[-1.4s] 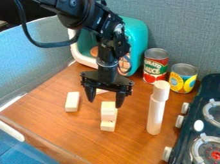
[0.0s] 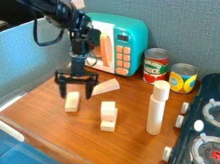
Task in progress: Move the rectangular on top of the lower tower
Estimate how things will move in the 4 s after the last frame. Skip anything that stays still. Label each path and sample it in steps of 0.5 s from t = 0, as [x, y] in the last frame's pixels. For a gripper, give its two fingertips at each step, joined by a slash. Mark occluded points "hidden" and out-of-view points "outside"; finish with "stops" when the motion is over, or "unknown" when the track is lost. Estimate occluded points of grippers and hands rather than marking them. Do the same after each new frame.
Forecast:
rectangular wooden block: [72, 102] [72, 99] [72, 97] [71, 94] [85, 93] [102, 92] [107, 98] [107, 103] [107, 104]
black robot gripper: [64, 98]/[88, 99] [63, 97]/[85, 97] [63, 96]/[83, 96] [63, 95]/[80, 95] [77, 95]/[94, 95] [94, 94]/[111, 95] [99, 100]/[116, 102] [99, 104]/[116, 107] [95, 105]/[120, 109]

